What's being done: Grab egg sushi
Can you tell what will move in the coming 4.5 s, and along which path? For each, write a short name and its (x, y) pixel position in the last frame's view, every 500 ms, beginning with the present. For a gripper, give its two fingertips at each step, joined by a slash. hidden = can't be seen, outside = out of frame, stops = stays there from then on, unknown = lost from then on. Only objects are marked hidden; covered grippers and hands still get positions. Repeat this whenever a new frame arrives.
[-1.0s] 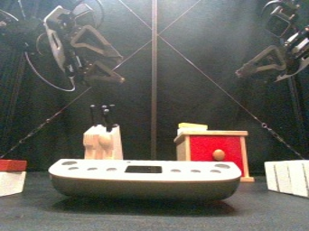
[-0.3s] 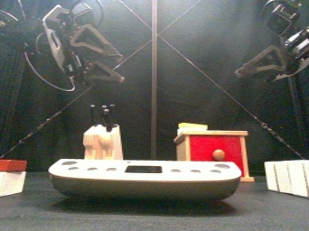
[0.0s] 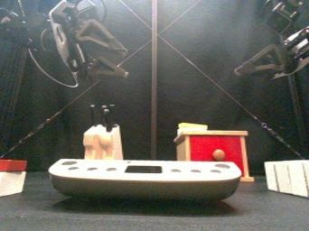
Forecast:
left gripper: (127, 52)/(127, 75) (135, 55)/(133, 75) (146, 65)/(142, 80) (159, 80)/(153, 89) (177, 105)/(169, 110) (191, 117)/(181, 120) (194, 124)/(183, 125) (194, 126)/(185, 127) stops

